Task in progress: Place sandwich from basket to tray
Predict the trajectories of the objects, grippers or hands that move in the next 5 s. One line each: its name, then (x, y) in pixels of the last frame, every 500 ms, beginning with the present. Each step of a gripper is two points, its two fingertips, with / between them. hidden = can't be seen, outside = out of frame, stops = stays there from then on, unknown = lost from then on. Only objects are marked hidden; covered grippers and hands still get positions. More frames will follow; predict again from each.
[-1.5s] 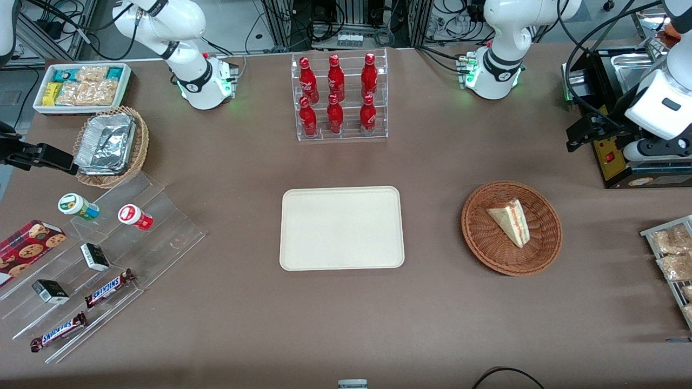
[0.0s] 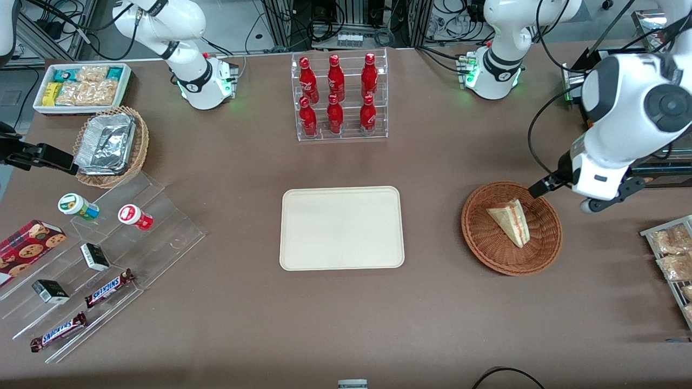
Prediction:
triangular sandwich: (510, 221) (510, 221) (510, 221) (511, 221) (512, 221) (513, 221) (504, 217) (458, 213) (406, 220) (384, 223) (370, 225)
gripper: (533, 195)/(563, 179) (516, 204)/(544, 189) (504, 212)/(531, 199) (500, 216)/(525, 203) (503, 215)/(519, 205) (510, 213)/(518, 209) (502, 202)/(508, 200) (456, 193)/(462, 192) (399, 200)/(404, 199) (378, 211)/(384, 210) (367, 211)/(372, 210)

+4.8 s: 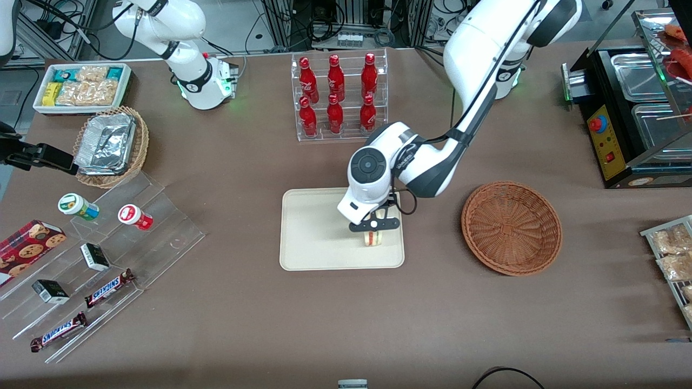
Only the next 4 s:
gripper: (371, 210)/(377, 209) (367, 213)/(372, 213) (364, 216)/(377, 215) (354, 218)/(383, 216) (353, 218)/(383, 215) (378, 222)/(411, 214) (447, 241)/(481, 230) (512, 222)/(549, 212) (543, 170)/(587, 165)

